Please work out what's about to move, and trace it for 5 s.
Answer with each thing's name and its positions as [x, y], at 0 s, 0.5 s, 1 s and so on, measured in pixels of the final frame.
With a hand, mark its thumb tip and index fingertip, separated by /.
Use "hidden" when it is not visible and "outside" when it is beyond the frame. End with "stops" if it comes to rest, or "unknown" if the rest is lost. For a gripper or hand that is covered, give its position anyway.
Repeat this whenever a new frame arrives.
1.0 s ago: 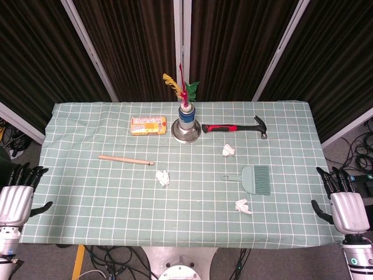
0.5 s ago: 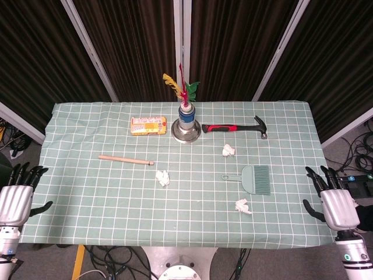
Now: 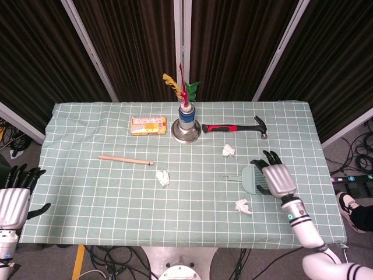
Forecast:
small green hand brush: [251, 180] [251, 180] [251, 180] [249, 171] [244, 153] [230, 152] [205, 165] [182, 175] [173, 173] [215, 176] [251, 190]
crumpled white paper ball: [228, 150] [228, 150] [228, 150] [228, 150] [228, 150] hidden hidden hidden hidden [171, 177] [171, 177]
left robot hand: [50, 204]/[45, 170] [50, 205]/[45, 172] [50, 206]/[44, 172] [50, 206]/[44, 172] [48, 205]/[43, 172] [47, 206]/[41, 171] [47, 206]/[42, 171] [48, 206]/[43, 172] [49, 206]/[44, 173] [52, 203]/[48, 170] [56, 201]/[53, 167]
right robot hand: [258, 186]/[251, 162] [242, 185]/[236, 168] [234, 183]/[229, 173] [233, 173]/[230, 165] [229, 154]/[226, 145] [216, 151]/[213, 143] [193, 167]/[189, 158] [169, 177]/[165, 169] [161, 175]/[157, 167] [203, 176]/[201, 167] [240, 188]/[239, 179]

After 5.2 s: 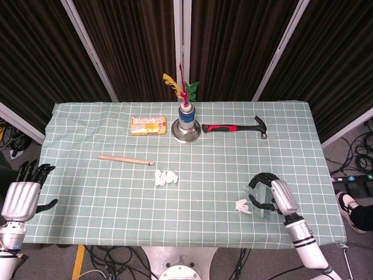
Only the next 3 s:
small green hand brush: [261, 198] [237, 196] [206, 187] [183, 182] [172, 177] [192, 171] [224, 165]
crumpled white paper ball: [242, 206] [241, 206] hidden hidden hidden [171, 184] [171, 184]
right robot hand: [249, 196]/[249, 186] [224, 195]/[223, 185] [192, 186]/[191, 177] [168, 182]/[166, 173] [157, 177]/[155, 169] [177, 171]/[174, 162] [208, 166]/[205, 157]

